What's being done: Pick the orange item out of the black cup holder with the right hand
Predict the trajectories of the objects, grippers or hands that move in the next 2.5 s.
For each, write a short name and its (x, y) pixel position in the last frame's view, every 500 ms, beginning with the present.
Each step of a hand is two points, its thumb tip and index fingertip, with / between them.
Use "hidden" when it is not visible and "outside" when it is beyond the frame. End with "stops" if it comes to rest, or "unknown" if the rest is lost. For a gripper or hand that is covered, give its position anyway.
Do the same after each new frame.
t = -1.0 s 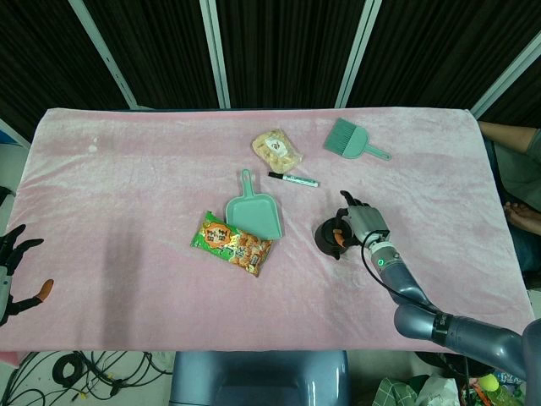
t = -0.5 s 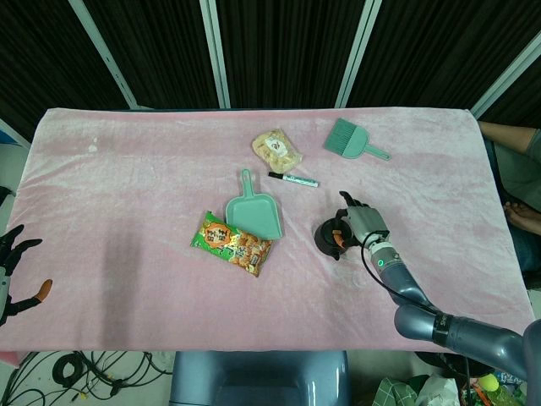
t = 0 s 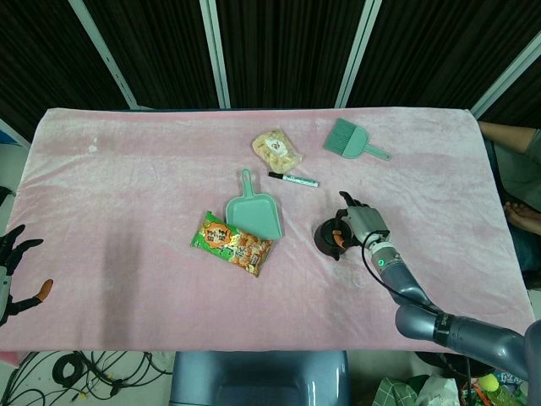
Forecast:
black round teapot lid: (336, 232) (336, 231) (355, 225) (389, 239) (394, 256) (393, 256)
right robot hand: (335, 235)/(336, 228) (333, 234)/(334, 228) (354, 228)/(356, 221) (389, 241)/(390, 234) (395, 258)/(396, 251) (393, 259)/(395, 252)

